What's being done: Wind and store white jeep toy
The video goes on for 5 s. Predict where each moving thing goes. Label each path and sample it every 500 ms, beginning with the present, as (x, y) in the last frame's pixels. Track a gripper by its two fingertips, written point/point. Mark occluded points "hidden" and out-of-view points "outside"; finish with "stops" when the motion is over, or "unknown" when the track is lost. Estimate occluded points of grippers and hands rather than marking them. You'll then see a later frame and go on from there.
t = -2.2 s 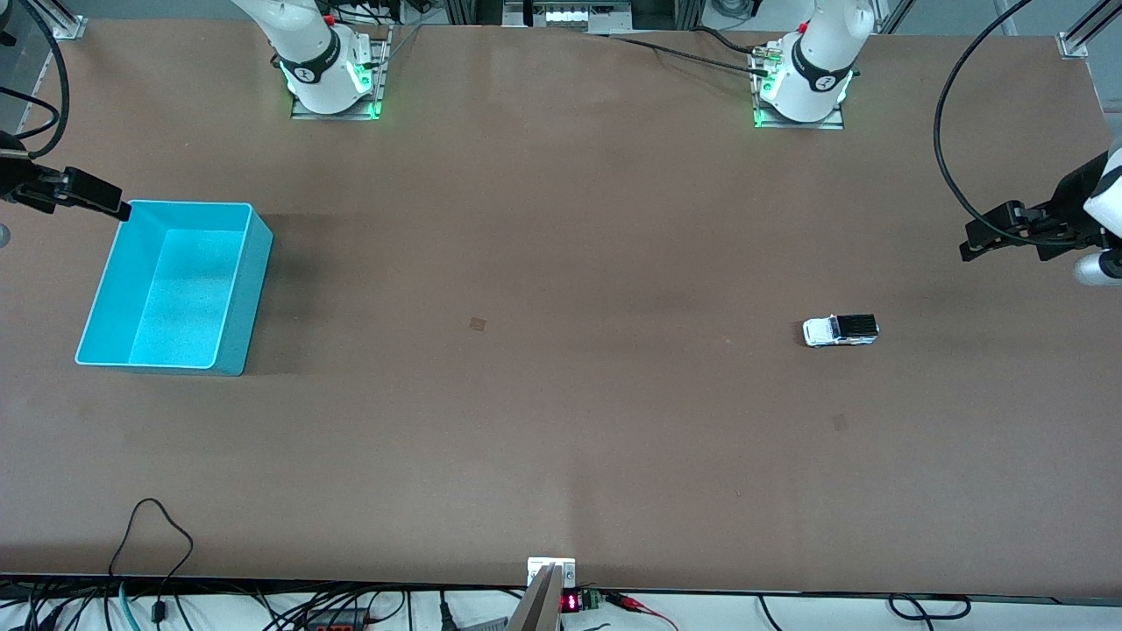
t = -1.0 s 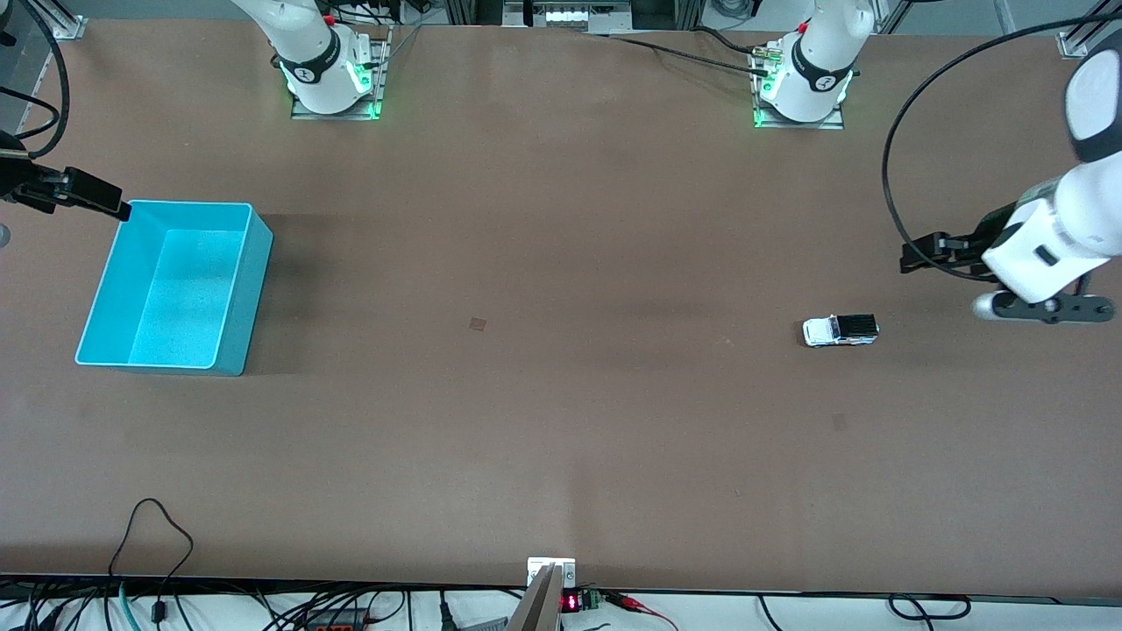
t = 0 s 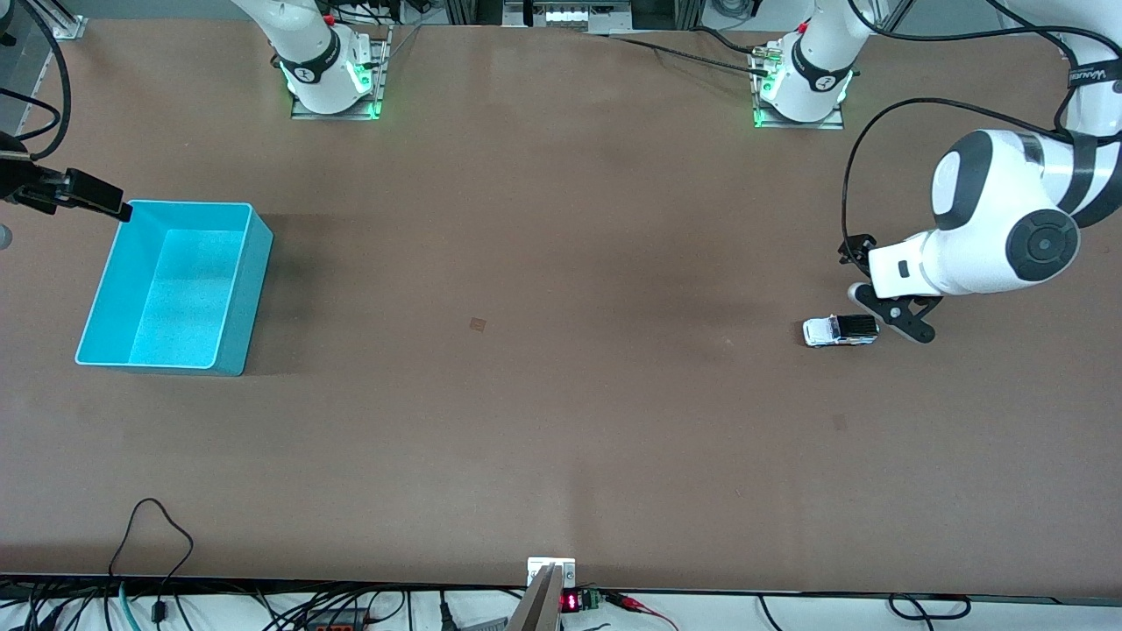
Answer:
robot's left gripper: (846, 259)/(890, 288) (845, 275)/(868, 320) (854, 289)/(866, 336) (852, 299)/(858, 345) (854, 298)/(858, 343) (852, 302)/(856, 347) (852, 298)/(856, 343) (850, 301)/(854, 345) (848, 301)/(852, 343) (848, 306)/(851, 339) (848, 313)/(849, 336)

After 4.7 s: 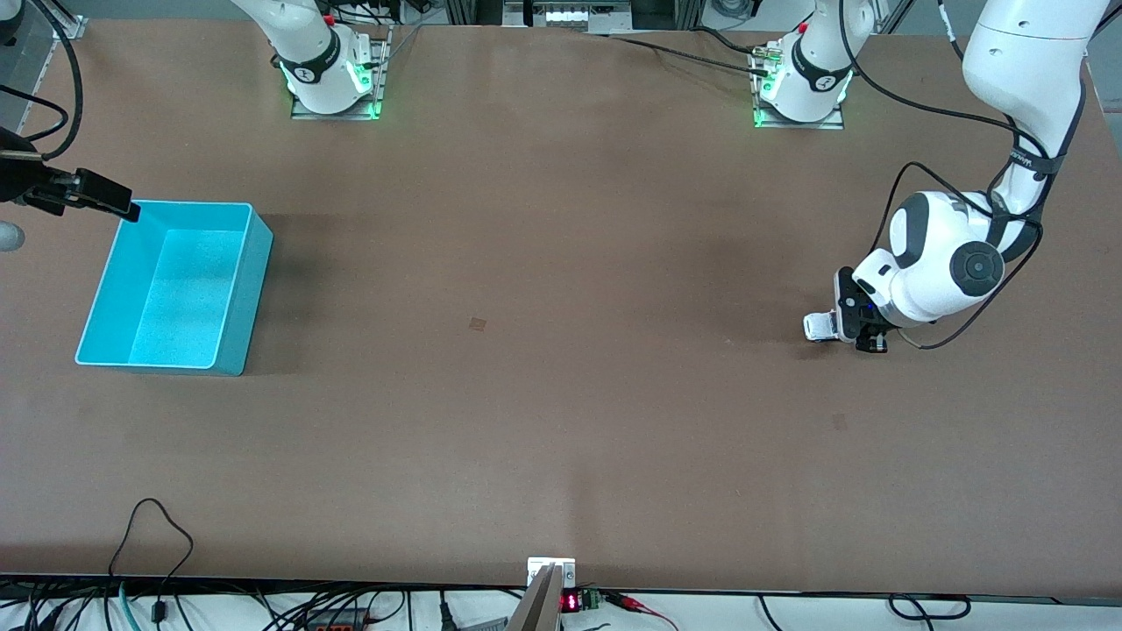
white toy jeep with black roof: (840, 326) (840, 323) (840, 324) (840, 324) (840, 324) (846, 324) (854, 324) (871, 323) (886, 322) (897, 322) (908, 321)
robot's left gripper: (848, 312)/(850, 337) (849, 313)/(849, 336) (848, 312)/(849, 336) (848, 312)/(849, 335) (848, 312)/(849, 335) (855, 312)/(858, 335) (861, 311)/(864, 335) (878, 310)/(881, 334) (893, 309)/(897, 332) (904, 308)/(908, 332) (916, 308)/(919, 331)

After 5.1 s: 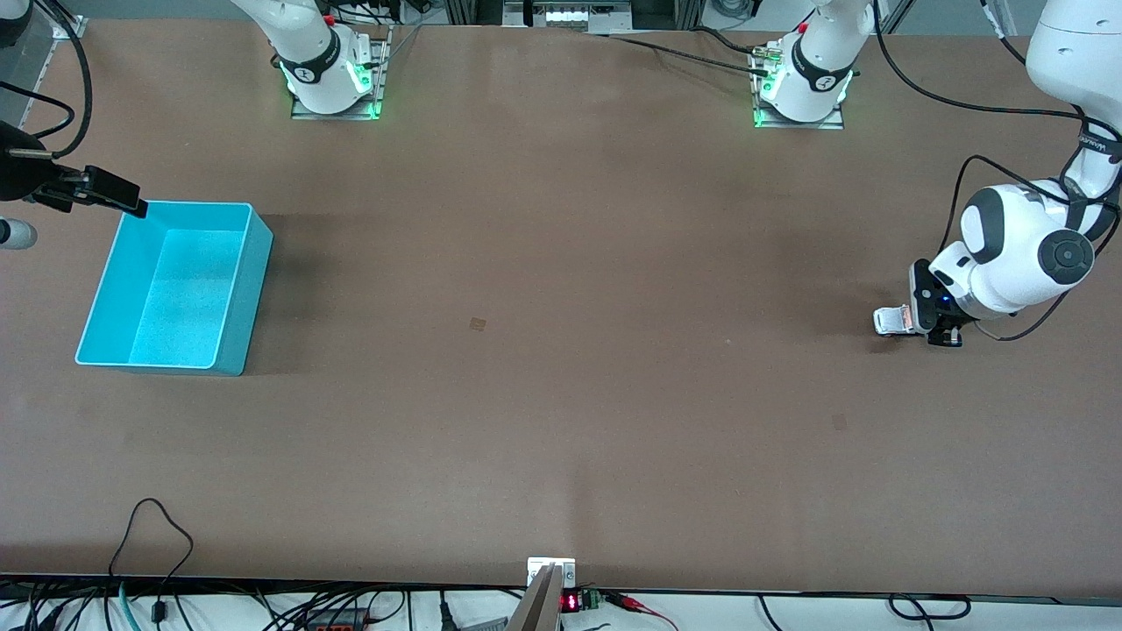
white toy jeep with black roof: (910, 321) (910, 321) (874, 321) (808, 316) (735, 311) (651, 306) (572, 300) (509, 296) (485, 294) (476, 293) (472, 293)
robot's left gripper: (919, 308)/(921, 332) (924, 307)/(926, 335) (916, 309)/(917, 354) (918, 300)/(919, 347) (903, 295)/(912, 348) (878, 290)/(901, 345) (867, 293)/(906, 343) (879, 305)/(932, 341) (907, 316)/(969, 334) (959, 322)/(1025, 325) (963, 293)/(1032, 294)

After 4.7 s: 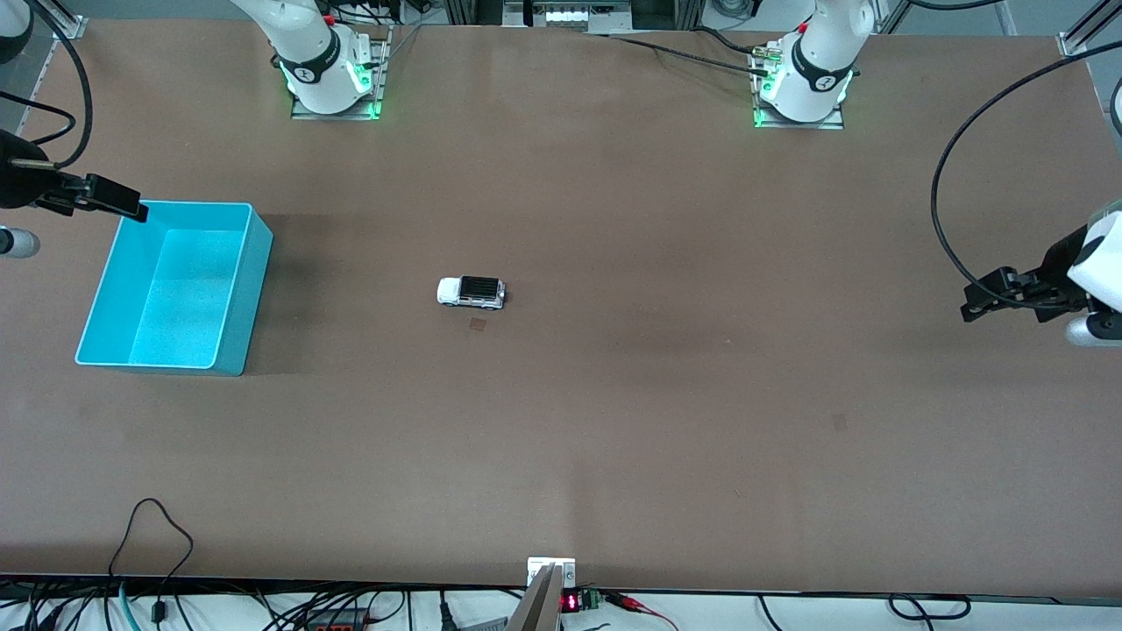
robot's left gripper: (967, 313)/(1035, 314) (951, 287)/(1021, 289) (964, 270)/(1036, 272) (966, 272)/(1038, 274) (962, 276)/(1033, 278) stops
robot's right gripper: (83, 216)/(148, 222) (102, 229)/(165, 235) (122, 230)/(182, 235) (154, 222)/(210, 240) (274, 221)/(317, 256) (352, 221)/(377, 265) (413, 237)/(425, 283) (449, 251)/(452, 296) (474, 262)/(474, 306) (482, 268)/(482, 311) (484, 272)/(484, 312)

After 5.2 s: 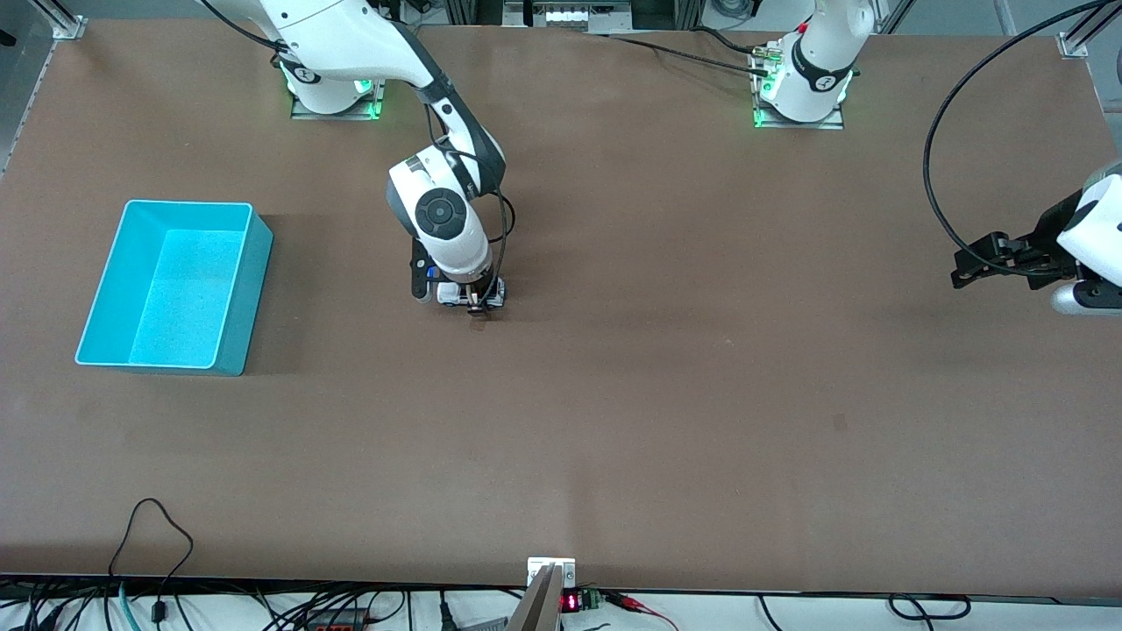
white toy jeep with black roof: (472, 293) (463, 292) (401, 284) (256, 261) (189, 262) (186, 265) (183, 268) (186, 272) (202, 279) stops
robot's right gripper: (484, 277)/(485, 309) (482, 281)/(485, 306) (410, 270)/(422, 296) (261, 248)/(282, 267) (184, 247)/(212, 258) (158, 255)/(187, 262) (184, 262)/(212, 267) (181, 261)/(208, 265) (199, 269)/(224, 271) stops

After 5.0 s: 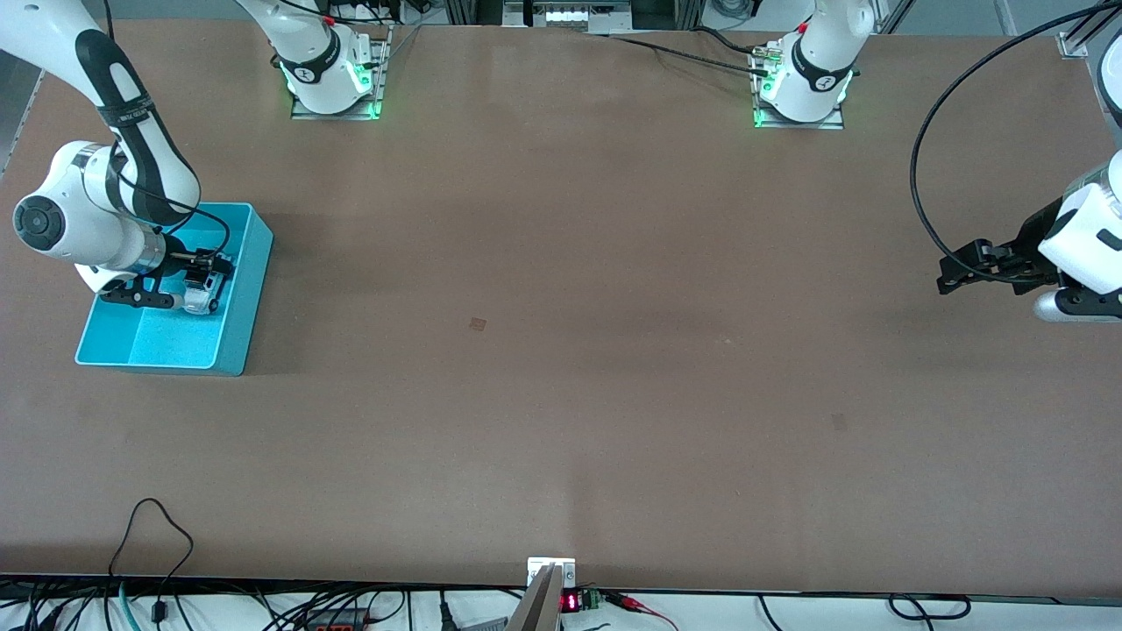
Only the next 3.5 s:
robot's right gripper: (198, 270)/(229, 274) (189, 272)/(232, 277) (159, 275)/(208, 279) (116, 247)/(176, 250) (92, 245)/(158, 245) (71, 220)/(138, 218) (50, 227)/(124, 225) (80, 238)/(155, 236)

